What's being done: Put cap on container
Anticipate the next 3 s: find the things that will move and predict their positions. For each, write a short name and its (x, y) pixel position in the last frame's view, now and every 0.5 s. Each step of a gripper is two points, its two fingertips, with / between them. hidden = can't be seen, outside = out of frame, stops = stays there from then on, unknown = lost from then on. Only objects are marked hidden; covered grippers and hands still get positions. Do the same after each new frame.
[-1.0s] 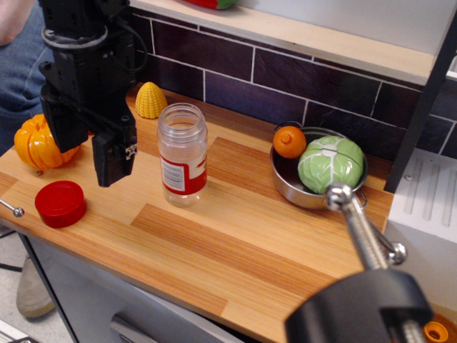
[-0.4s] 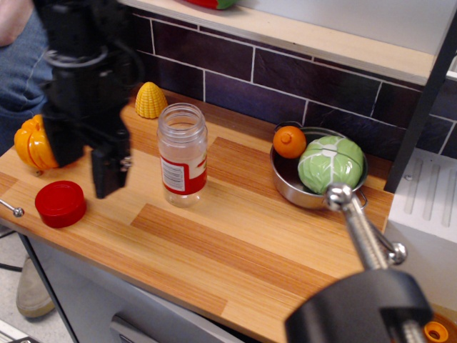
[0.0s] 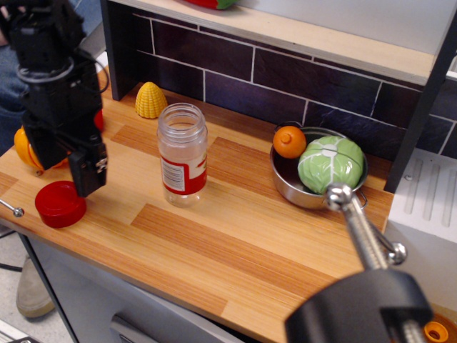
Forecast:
red cap: (61, 204) (61, 205) (60, 207) (68, 166) (102, 88) (150, 99) (176, 109)
black robot gripper: (50, 166)/(86, 192) (37, 186)/(74, 213) (36, 206)/(73, 233) (44, 166)/(84, 188) (80, 95)/(127, 108) (125, 108)/(176, 122) (149, 118)/(201, 133)

